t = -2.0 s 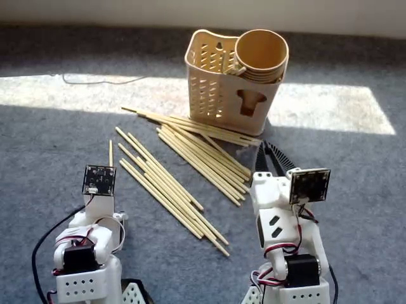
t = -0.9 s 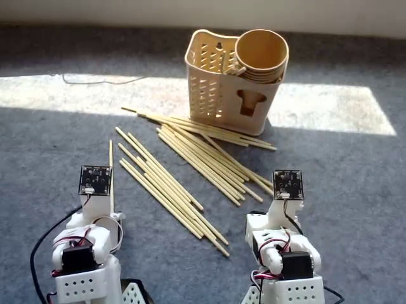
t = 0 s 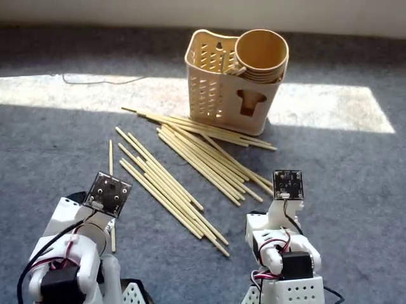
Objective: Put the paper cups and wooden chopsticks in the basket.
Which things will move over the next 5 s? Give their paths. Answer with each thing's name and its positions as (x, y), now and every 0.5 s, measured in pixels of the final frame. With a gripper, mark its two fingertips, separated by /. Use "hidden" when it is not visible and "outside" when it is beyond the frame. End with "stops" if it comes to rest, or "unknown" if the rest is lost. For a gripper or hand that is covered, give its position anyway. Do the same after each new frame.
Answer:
wooden chopstick: (112, 196) (112, 196) (112, 196) (110, 193) (103, 187) hidden hidden (111, 91) (135, 60) (160, 44) (175, 51)
left gripper: (81, 198)/(86, 199) (82, 198)/(98, 203) (89, 187)/(107, 192) (96, 178)/(112, 182) (104, 172)/(109, 174) (74, 163)/(78, 164) (65, 133)/(70, 133) (94, 80)/(98, 80) (125, 23)/(129, 23) (146, 4)/(151, 4) (161, 12)/(167, 11)

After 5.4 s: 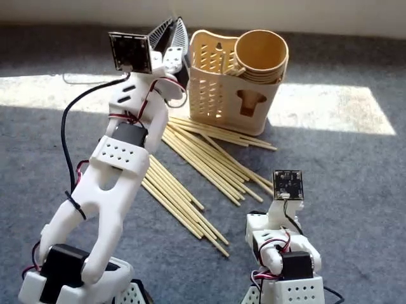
wooden chopstick: (188, 57) (194, 73) (201, 84) stops
wooden chopstick: (160, 199) (160, 199) (160, 199) (160, 199) (160, 199) (160, 199) (160, 199) (157, 201) (143, 207) (129, 214) (127, 191)
wooden chopstick: (162, 197) (162, 197) (162, 197) (162, 197) (162, 197) (162, 197) (162, 197) (160, 198) (145, 203) (131, 207) (129, 185)
left gripper: (173, 18)/(179, 17) (168, 33)/(190, 34) (152, 53)/(173, 51) (128, 93)/(150, 89) (115, 141)/(135, 137) (114, 157)/(132, 153) (115, 165)/(132, 161) (117, 170)/(132, 167) (116, 168)/(126, 165) (115, 165)/(121, 164) (110, 142)/(116, 140)

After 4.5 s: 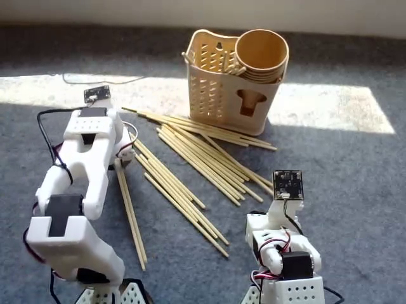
wooden chopstick: (129, 214) (127, 191) (124, 167) (122, 144) (123, 118) (125, 93) (128, 67) (137, 41) (149, 17) (171, 24) (194, 65)
wooden chopstick: (131, 207) (129, 185) (126, 163) (125, 140) (125, 114) (126, 88) (129, 62) (139, 36) (150, 14) (172, 21) (193, 61)
left gripper: (115, 165)/(121, 164) (110, 142)/(116, 140) (105, 118)/(112, 115) (101, 94)/(107, 91) (98, 70)/(106, 67) (95, 47)/(104, 44) (94, 25)/(105, 22) (104, 9)/(113, 8) (116, 0)/(125, 0) (141, 0)/(150, 0) (152, 0)/(170, 0)

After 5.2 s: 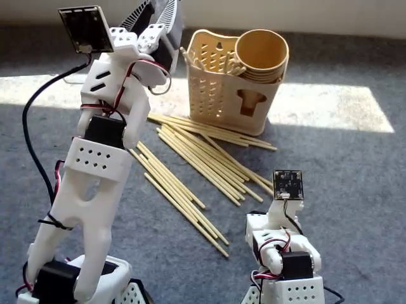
left gripper: (150, 0)/(176, 0) (131, 33)/(156, 32) (112, 66)/(136, 64) (104, 99)/(130, 97) (103, 132)/(132, 129) (103, 164)/(135, 161) (104, 172)/(141, 168) (105, 179)/(147, 174) stops

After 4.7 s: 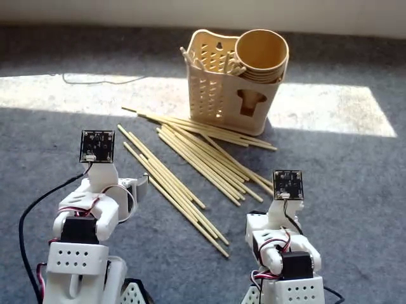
left gripper: (105, 179)/(147, 174) (105, 179)/(147, 174) (111, 178)/(149, 175) (122, 178)/(152, 175) (132, 177)/(154, 176) (139, 174)/(147, 174) (137, 170)/(144, 170) (131, 162)/(138, 161) (127, 160)/(136, 159) (124, 162)/(138, 160) (121, 165)/(139, 162)

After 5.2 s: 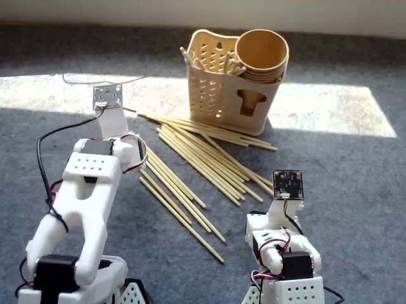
wooden chopstick: (154, 185) (155, 186) (152, 184) (142, 177) (133, 171) (131, 125) (158, 46) (180, 11) (184, 26) (189, 48) (197, 57)
wooden chopstick: (181, 220) (181, 220) (171, 225) (148, 236) (125, 248) stops
left gripper: (122, 167)/(140, 165) (128, 168)/(142, 166) (131, 164)/(141, 163) (130, 154)/(138, 153) (129, 143)/(134, 143) (126, 90)/(131, 89) (149, 15)/(154, 15) (171, 0)/(176, 0) (171, 0)/(176, 0) (165, 1)/(175, 0) (158, 6)/(183, 0)

